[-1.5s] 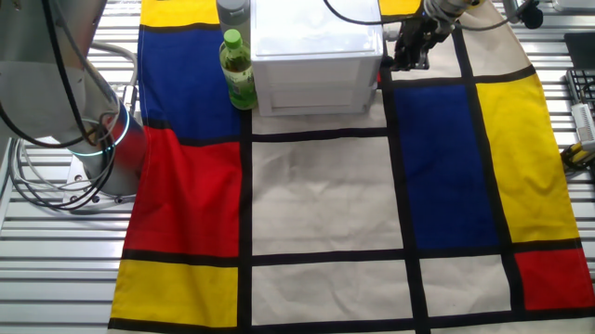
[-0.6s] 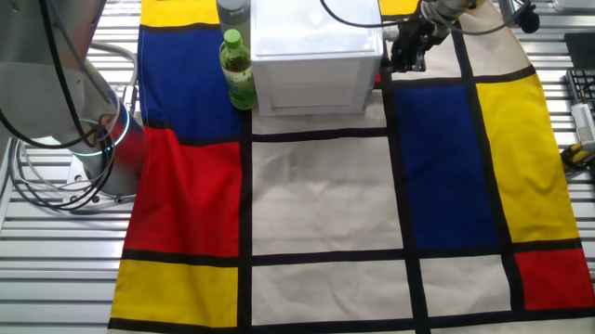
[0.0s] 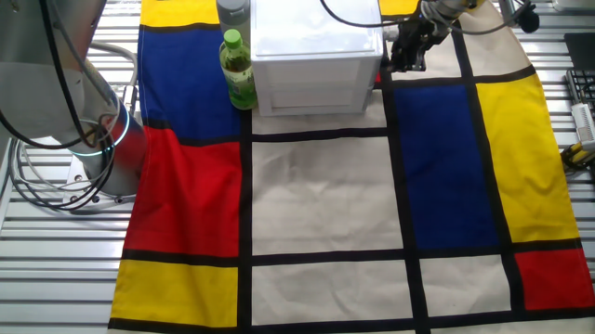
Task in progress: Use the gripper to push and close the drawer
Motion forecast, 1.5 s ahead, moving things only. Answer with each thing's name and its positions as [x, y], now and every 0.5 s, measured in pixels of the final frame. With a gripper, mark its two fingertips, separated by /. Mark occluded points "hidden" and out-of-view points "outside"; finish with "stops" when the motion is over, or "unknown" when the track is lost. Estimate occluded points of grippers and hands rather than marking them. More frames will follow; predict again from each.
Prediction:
gripper: [390, 69]/[390, 69] [407, 60]/[407, 60] [417, 55]/[417, 55] [428, 45]/[428, 45]

